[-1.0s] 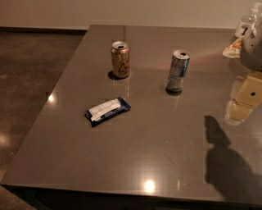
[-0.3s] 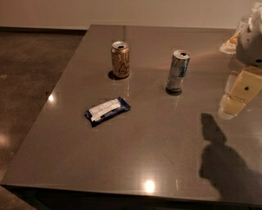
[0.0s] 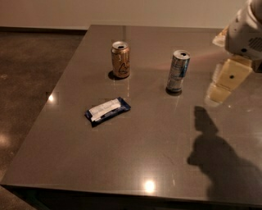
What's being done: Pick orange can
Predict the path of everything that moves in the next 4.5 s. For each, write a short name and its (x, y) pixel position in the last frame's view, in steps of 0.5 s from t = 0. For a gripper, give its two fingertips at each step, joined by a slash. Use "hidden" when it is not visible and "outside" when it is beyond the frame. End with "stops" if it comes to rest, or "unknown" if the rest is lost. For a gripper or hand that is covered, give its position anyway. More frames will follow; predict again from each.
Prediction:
robot gripper: (212, 103)/(215, 80) (188, 87)/(194, 67) (168, 75)/(175, 58) (148, 67)/(156, 52) (132, 67)/(141, 52) (121, 69)/(131, 53) (112, 69)/(123, 54) (106, 67)/(117, 54) (107, 63)/(117, 55) (107, 57)/(117, 49)

